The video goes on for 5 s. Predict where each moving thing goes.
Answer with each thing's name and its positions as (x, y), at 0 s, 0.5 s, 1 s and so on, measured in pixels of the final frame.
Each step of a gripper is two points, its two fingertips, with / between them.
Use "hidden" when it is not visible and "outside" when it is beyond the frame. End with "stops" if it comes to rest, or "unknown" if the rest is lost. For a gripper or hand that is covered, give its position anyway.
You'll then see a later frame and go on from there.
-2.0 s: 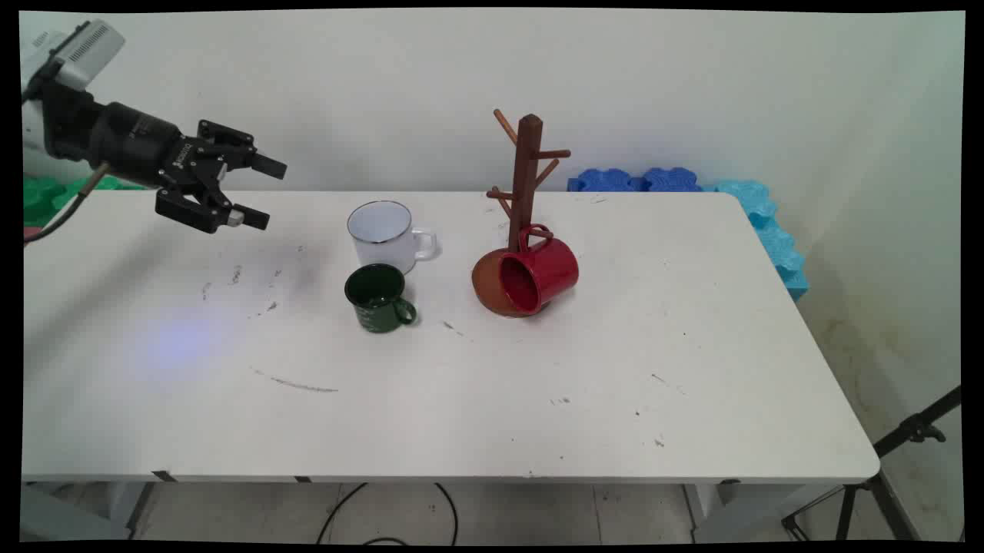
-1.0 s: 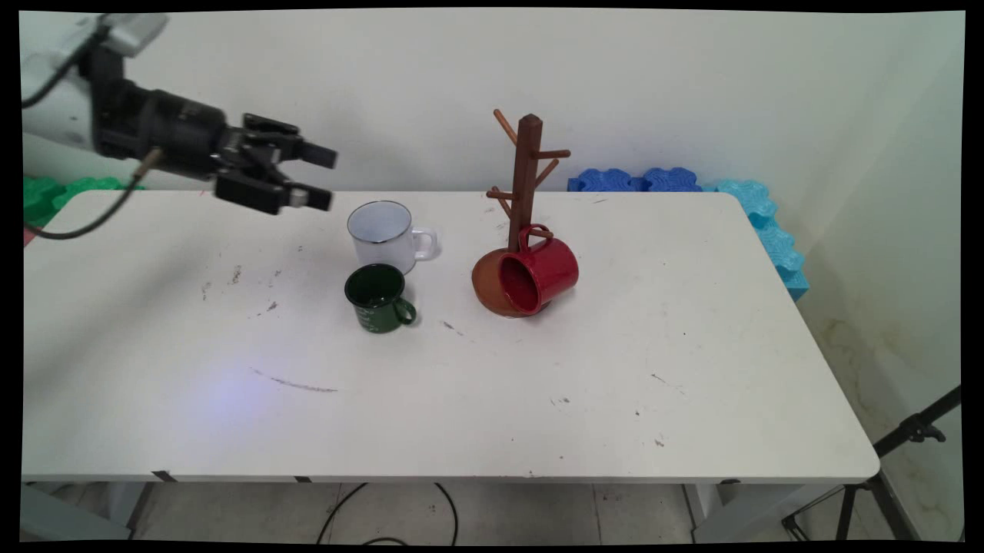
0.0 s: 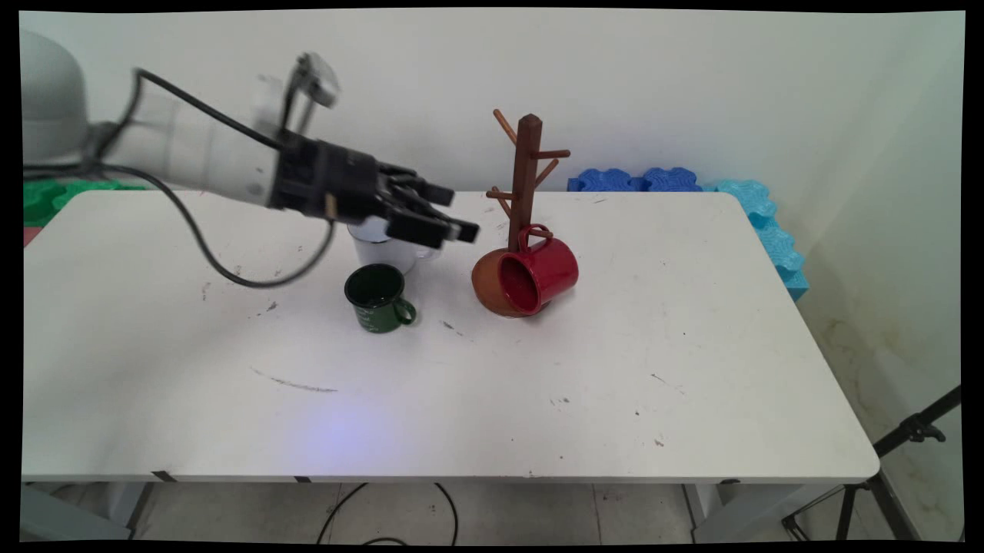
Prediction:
red mug: (538, 273) (538, 273) (538, 273) (538, 273) (538, 273) (538, 273) (542, 270) (548, 266) (552, 266) (561, 266) (566, 268)
robot gripper: (477, 233)/(452, 198) (502, 260)/(475, 223) (528, 286)/(498, 248) (553, 310)/(520, 272) (564, 311)/(530, 273) (576, 312)/(540, 275) (576, 304)/(550, 279) (569, 293)/(560, 284) (573, 293)/(566, 286) (582, 292)/(574, 284) (586, 295)/(578, 287)

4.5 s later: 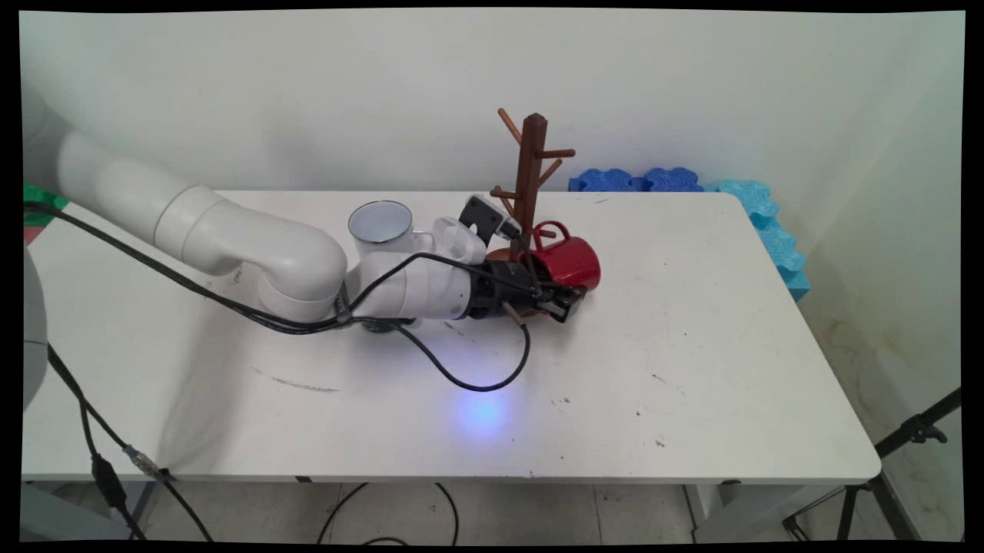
red mug: (561, 266) (566, 269) (572, 271) (570, 279) (538, 286) (514, 286) (482, 286) (438, 286) (388, 286) (341, 292) (315, 311)
robot gripper: (583, 292)/(575, 284) (586, 295)/(579, 288) (590, 299)/(582, 291) (589, 306)/(582, 299) (560, 313)/(553, 306) (528, 319)/(523, 310) (492, 323)/(490, 314) (442, 326)/(442, 316) (387, 328)/(388, 319) (334, 335)/(336, 326) (302, 352)/(307, 343)

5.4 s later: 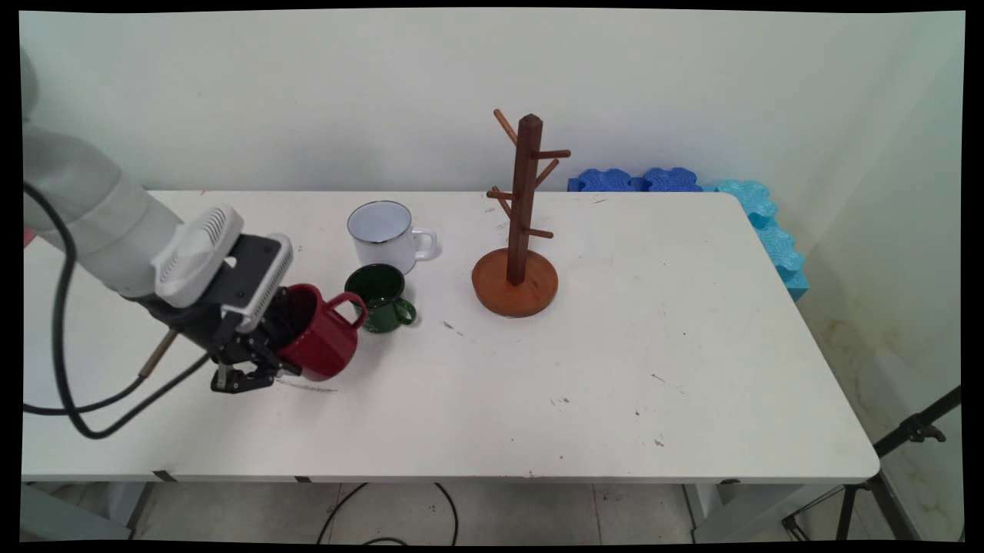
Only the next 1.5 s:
red mug: (314, 332) (328, 349) (351, 358) (361, 361)
robot gripper: (298, 370)/(304, 363) (310, 385)/(316, 377) (332, 392)/(337, 385) (345, 394)/(350, 387)

